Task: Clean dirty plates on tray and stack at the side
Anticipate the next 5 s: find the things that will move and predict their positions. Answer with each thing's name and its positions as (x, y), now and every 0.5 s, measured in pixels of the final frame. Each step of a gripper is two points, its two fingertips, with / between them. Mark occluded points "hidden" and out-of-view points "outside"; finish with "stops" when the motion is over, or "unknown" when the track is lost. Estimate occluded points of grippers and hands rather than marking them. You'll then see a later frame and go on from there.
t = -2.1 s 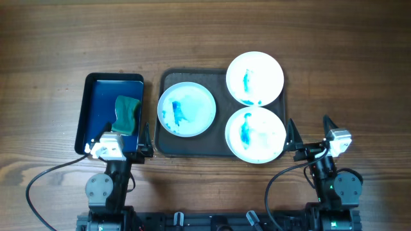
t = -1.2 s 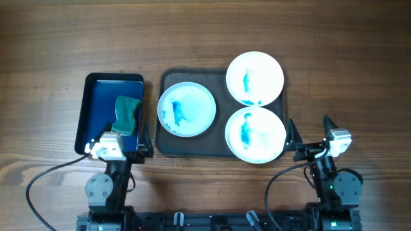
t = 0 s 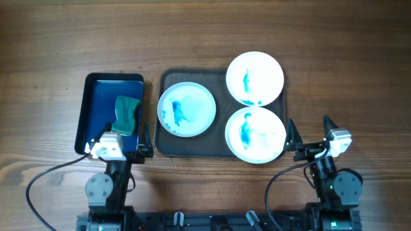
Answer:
robot's left gripper: (111, 122)/(144, 123) (111, 122)/(144, 123) (111, 122)/(144, 123) (111, 122)/(144, 123) (111, 122)/(144, 123) (111, 122)/(144, 123) (102, 105)/(140, 107) (121, 91)/(154, 89) (106, 104)/(139, 92) (104, 101)/(131, 90) (105, 103)/(130, 94)
robot's right gripper: (291, 119)/(324, 116) (291, 119)/(324, 116) (291, 119)/(324, 116) (291, 119)/(324, 116) (291, 119)/(324, 116) (292, 119)/(325, 116) (294, 102)/(328, 98) (276, 89)/(304, 94) (224, 90)/(240, 92) (211, 102)/(219, 103) (213, 108)/(214, 108)

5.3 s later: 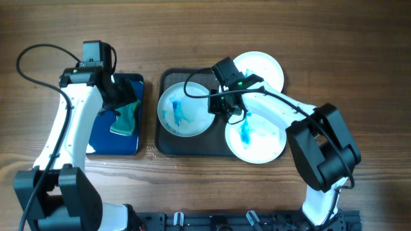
green sponge: (126, 116) (126, 116) (125, 117) (127, 103) (175, 111) (199, 110) (191, 100) (191, 114) hidden hidden hidden
pale blue plate: (186, 109) (186, 109) (186, 108) (184, 109) (189, 112) (196, 111) (195, 104) (195, 110) (196, 108) (197, 104) (197, 102)
robot's left gripper: (107, 106)/(130, 97) (115, 115)/(130, 112) (126, 118)/(132, 117) (126, 104)/(126, 104) (174, 108)/(175, 108) (189, 111)/(189, 111) (202, 100)/(202, 100) (189, 117)/(190, 117) (200, 119)/(200, 119) (203, 100)/(203, 100) (185, 96)/(185, 97)
robot's right gripper: (214, 109)/(215, 109) (214, 108)/(214, 108) (214, 107)/(214, 107) (211, 108)/(211, 108) (218, 112)/(218, 112) (222, 110)/(222, 111) (222, 108)/(222, 108) (222, 109)/(222, 110) (224, 109)/(224, 109) (228, 105)/(229, 105) (222, 108)/(223, 108)

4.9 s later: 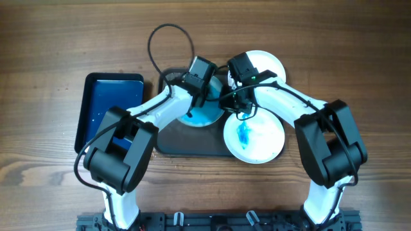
green sponge: hidden hidden (150, 86) (133, 84) (133, 85) (134, 88) (135, 89) (135, 89) (136, 90) stops
pale blue plate: (198, 101) (193, 106) (192, 102) (197, 83) (202, 72) (220, 73) (285, 89) (319, 100) stops
white plate: (254, 135) (254, 135) (254, 135) (254, 135) (254, 135) (254, 135) (254, 135) (254, 135) (254, 135) (229, 129) (195, 119)
robot's left gripper: (190, 89)/(190, 89) (180, 108)/(180, 108) (143, 84)/(143, 84) (128, 83)/(128, 83) (128, 84)/(128, 84) (129, 89)/(129, 89) (130, 89)/(131, 89) (131, 90)/(132, 90) (132, 90)/(133, 90) (132, 92)/(132, 92) (135, 92)/(135, 92)
robot's right gripper: (224, 107)/(224, 107) (219, 110)/(219, 110) (227, 99)/(227, 99) (223, 83)/(223, 83) (221, 72)/(221, 72) (215, 86)/(215, 86) (353, 95)/(353, 95) (330, 117)/(340, 125) (274, 137)/(285, 139) (277, 138)/(278, 139) (223, 119)/(224, 119)

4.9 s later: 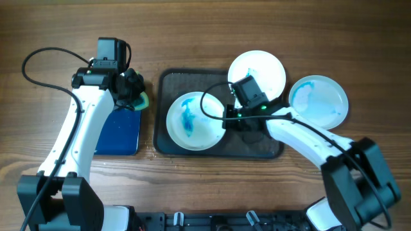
green sponge: (136, 92) (168, 96) (193, 103) (201, 112) (195, 111) (186, 105) (182, 108) (195, 108) (189, 107) (171, 102) (142, 93)
white plate: (196, 121) (195, 114) (196, 112) (195, 114) (194, 114) (194, 113) (193, 116) (193, 112) (193, 112) (195, 115) (202, 115)
robot's left gripper: (133, 92)/(133, 92) (165, 95)/(165, 95) (196, 109)/(196, 109) (184, 105)/(184, 105) (200, 108)/(200, 108) (203, 121)/(203, 121) (179, 109)/(179, 109) (191, 110)/(191, 110) (211, 118)/(211, 118) (177, 107)/(177, 107) (136, 92)/(136, 92)
robot's right gripper: (225, 120)/(225, 120) (223, 115)/(223, 115) (223, 115)/(224, 115) (221, 115)/(222, 115) (223, 114)/(223, 114) (223, 115)/(223, 115) (221, 116)/(221, 116) (221, 115)/(222, 115) (222, 115)/(222, 116) (220, 116)/(220, 116) (236, 116)/(236, 117)

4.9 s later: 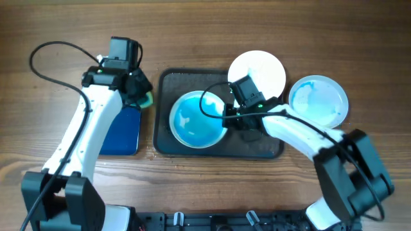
green sponge: (142, 93) (142, 94) (142, 94) (142, 94) (142, 94) (142, 94) (142, 94) (152, 95) (154, 95) (154, 95) (165, 94)
white plate: (198, 119) (215, 97) (218, 73) (215, 87) (238, 87) (328, 99) (319, 102) stops
white plate: (257, 78) (257, 78) (257, 78) (257, 78) (257, 78) (257, 78) (257, 78) (257, 78) (246, 81) (221, 97) (214, 103)
robot's left gripper: (137, 91)/(137, 91) (137, 92)/(137, 92) (137, 92)/(137, 92) (137, 92)/(137, 92) (137, 92)/(137, 92) (137, 92)/(137, 92) (137, 92)/(137, 92) (147, 92)/(147, 92) (150, 93)/(150, 93) (150, 92)/(150, 92) (159, 87)/(159, 87)
robot's right gripper: (226, 119)/(227, 119) (246, 95)/(247, 95) (245, 73)/(245, 73) (235, 86)/(235, 86) (273, 89)/(273, 89) (357, 113)/(357, 113) (316, 82)/(328, 88) (277, 71)/(289, 72) (276, 79)/(276, 79) (245, 104)/(246, 104) (242, 102)/(247, 103)

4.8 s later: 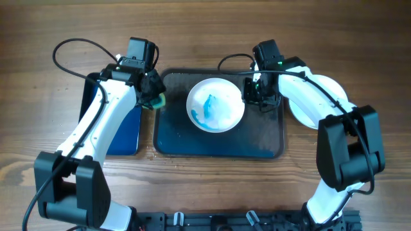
green sponge: (155, 94) (180, 94) (194, 106) (204, 114) (190, 111) (212, 111) (202, 117) (193, 117) (184, 112) (202, 107) (180, 100)
white plate: (215, 105) (213, 100) (206, 106) (202, 114) (199, 114) (200, 114) (200, 118) (199, 117) (198, 114) (200, 110) (196, 109)
robot's left gripper: (151, 91)/(151, 91) (179, 93)/(179, 93) (195, 104)/(195, 104) (213, 114)/(213, 114) (182, 112)/(182, 112) (210, 104)/(210, 104) (181, 115)/(181, 115) (207, 115)/(207, 115) (177, 111)/(177, 111) (201, 107)/(201, 107) (174, 100)/(174, 100)
robot's right gripper: (244, 99)/(249, 101) (238, 104)/(238, 104) (232, 111)/(232, 111) (228, 114)/(229, 114) (225, 115)/(226, 115) stops

